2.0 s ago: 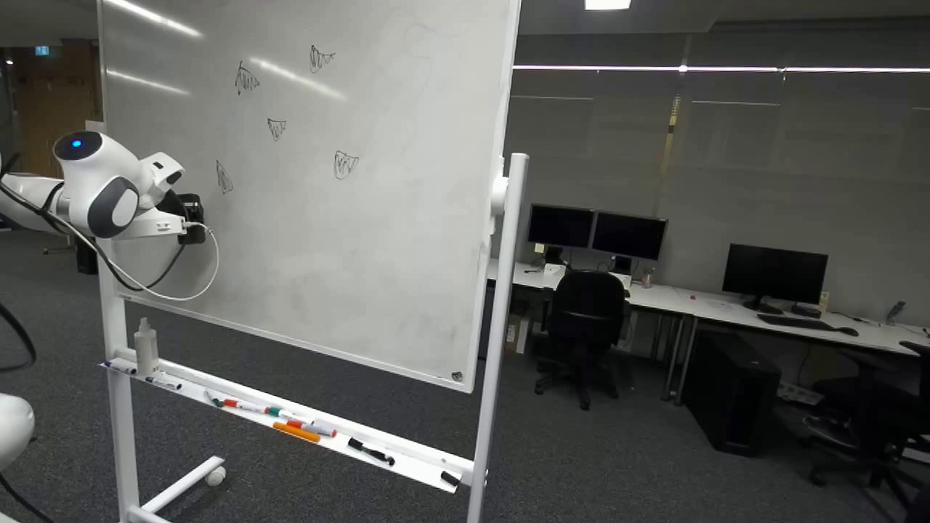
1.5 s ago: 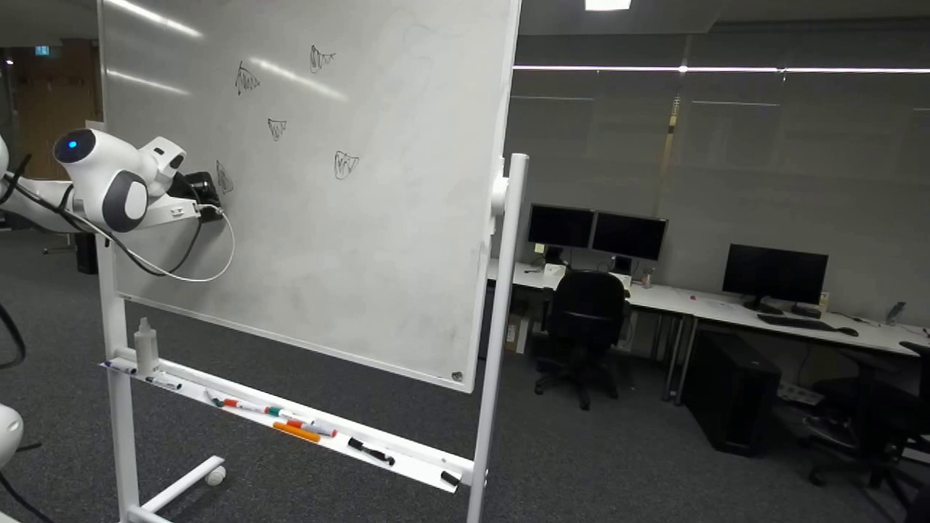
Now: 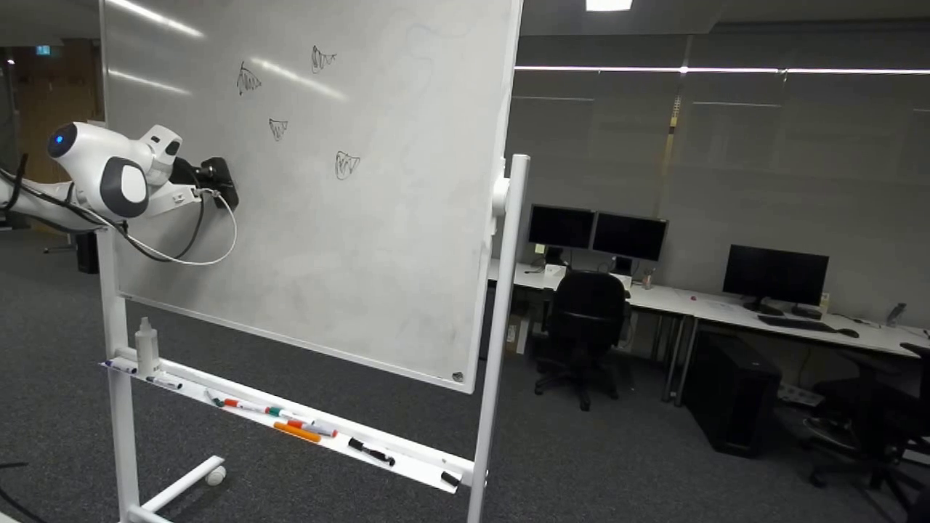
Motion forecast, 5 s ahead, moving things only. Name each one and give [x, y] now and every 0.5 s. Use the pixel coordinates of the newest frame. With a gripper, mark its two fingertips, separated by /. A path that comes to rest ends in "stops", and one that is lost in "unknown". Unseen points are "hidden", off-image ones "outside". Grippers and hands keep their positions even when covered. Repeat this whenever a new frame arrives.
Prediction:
black whiteboard eraser: [221, 183] [233, 165] [214, 178] [200, 191] [197, 195] [230, 172] [250, 162] [232, 175] [207, 196] [194, 201] [218, 171]
gripper: [230, 181]/[214, 187] [244, 164]/[229, 170] [222, 175]/[207, 181] [196, 199]/[179, 206] [206, 194]/[189, 200] [241, 168]/[226, 172] [267, 159]/[252, 162] [231, 182]/[215, 186] [198, 212]/[181, 217] [205, 200]/[188, 205] [229, 166]/[214, 171]

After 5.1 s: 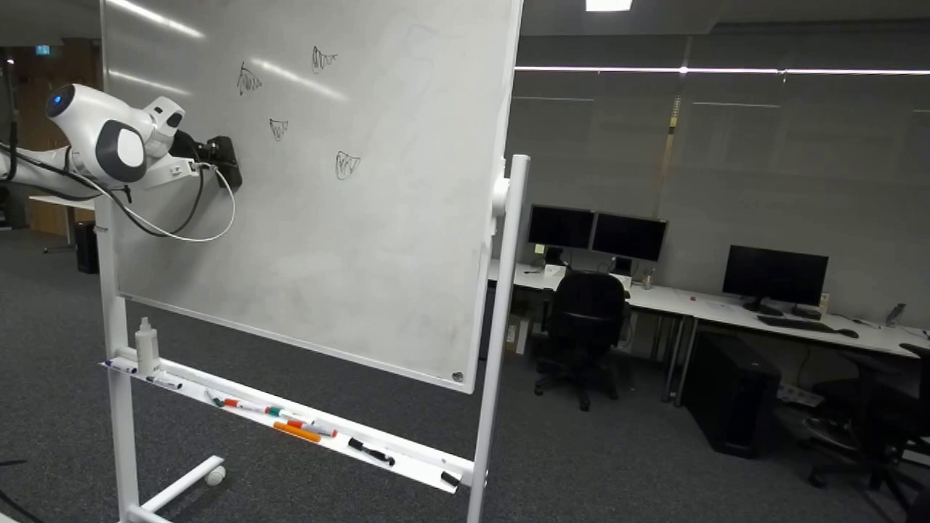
black whiteboard eraser: [225, 163] [224, 163] [212, 182] [205, 193] [213, 187] [228, 173] [235, 166] [236, 166] [240, 164] [251, 150] [263, 135]
gripper: [235, 161]/[220, 166] [235, 162]/[220, 167] [221, 180]/[205, 188] [213, 192]/[198, 199] [218, 187]/[202, 194] [245, 166]/[230, 171] [246, 165]/[230, 170] [246, 165]/[230, 171] [250, 163]/[234, 168] [262, 151]/[248, 156] [271, 139]/[256, 143]

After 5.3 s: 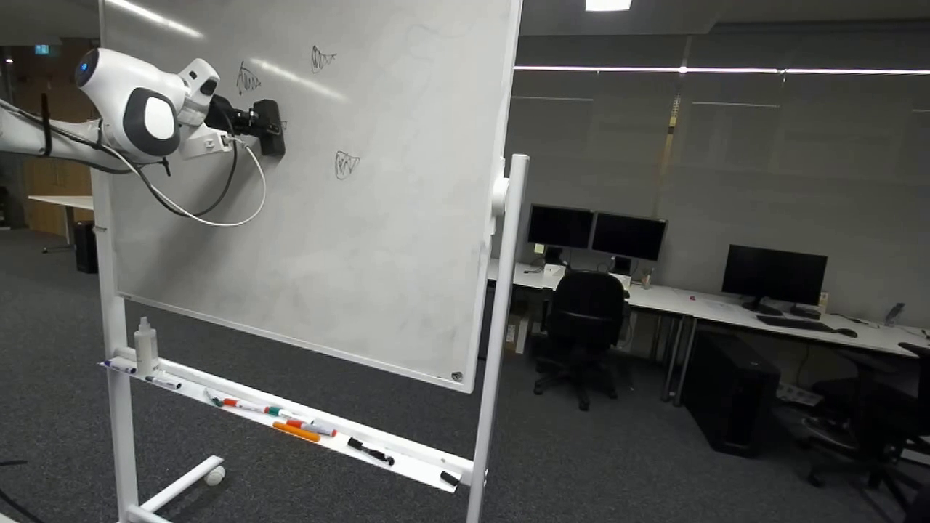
black whiteboard eraser: [269, 128] [275, 123] [270, 126] [261, 130] [259, 132] [264, 133] [293, 132] [307, 131] [297, 132] [272, 131] [250, 122]
gripper: [280, 128]/[265, 132] [289, 125]/[273, 126] [286, 125]/[269, 127] [265, 136]/[248, 139] [263, 137]/[246, 140] [277, 135]/[260, 137] [309, 135]/[292, 136] [319, 135]/[303, 135] [310, 135]/[294, 138] [281, 133]/[264, 137] [260, 124]/[244, 128]

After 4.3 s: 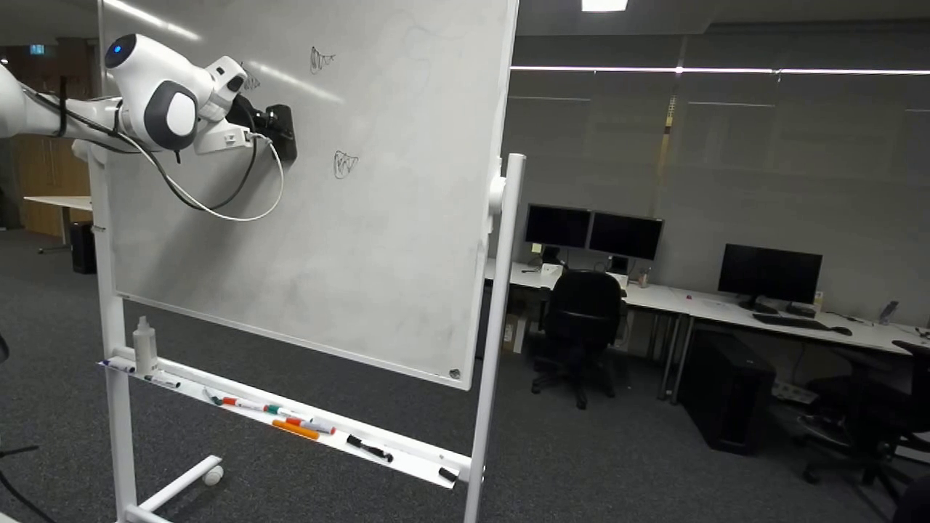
black whiteboard eraser: [280, 134] [255, 127] [243, 111] [234, 97] [236, 90] [242, 79] [254, 71] [248, 76] [230, 89] [227, 91] [249, 77]
gripper: [291, 135]/[275, 138] [266, 128]/[249, 132] [251, 109]/[234, 113] [245, 97]/[228, 103] [243, 95]/[226, 101] [253, 78]/[236, 83] [271, 69]/[255, 73] [262, 73]/[246, 78] [236, 93]/[219, 98] [235, 96]/[218, 101] [263, 76]/[247, 80]

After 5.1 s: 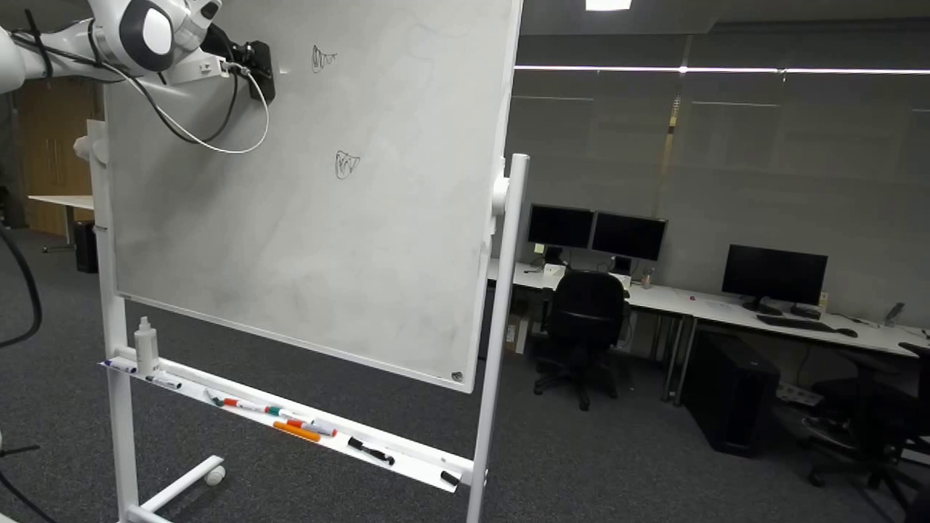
black whiteboard eraser: [259, 71] [264, 69] [237, 81] [216, 96] [232, 87] [287, 79] [310, 76] [315, 74] [320, 73] [302, 69] [312, 88]
gripper: [272, 73]/[256, 76] [278, 71]/[262, 74] [250, 82]/[233, 86] [228, 99]/[210, 103] [243, 91]/[226, 93] [299, 79]/[282, 80] [355, 87]/[339, 86] [354, 86]/[337, 85] [331, 77]/[314, 78] [308, 74]/[290, 75] [350, 71]/[334, 70]

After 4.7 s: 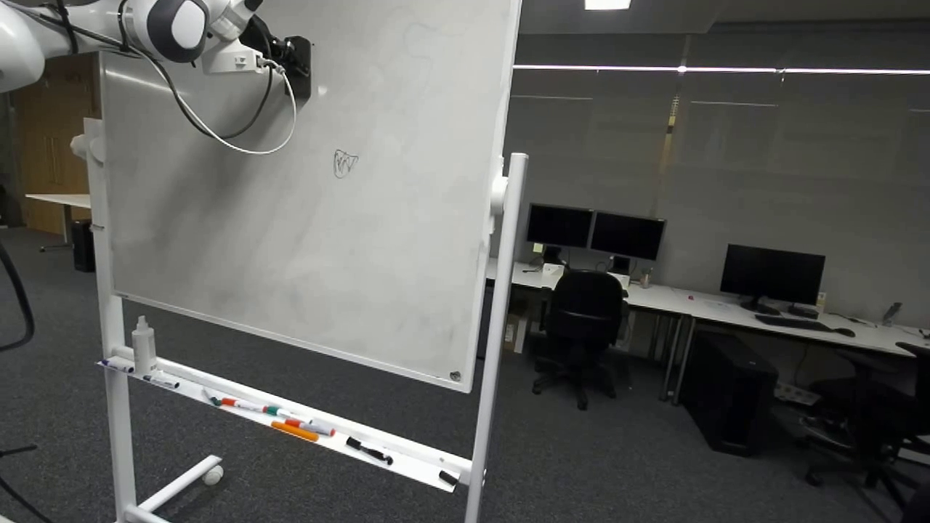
black whiteboard eraser: [296, 68] [319, 97] [342, 126] [349, 142] [345, 148] [330, 166] [326, 173] [355, 173] [351, 169] [306, 124] [301, 72]
gripper: [313, 72]/[295, 73] [363, 80]/[348, 79] [369, 130]/[356, 131] [362, 148]/[349, 148] [358, 154]/[346, 154] [336, 177]/[320, 177] [337, 179]/[321, 179] [376, 181]/[361, 179] [366, 178]/[350, 178] [312, 130]/[294, 133] [312, 65]/[295, 71]

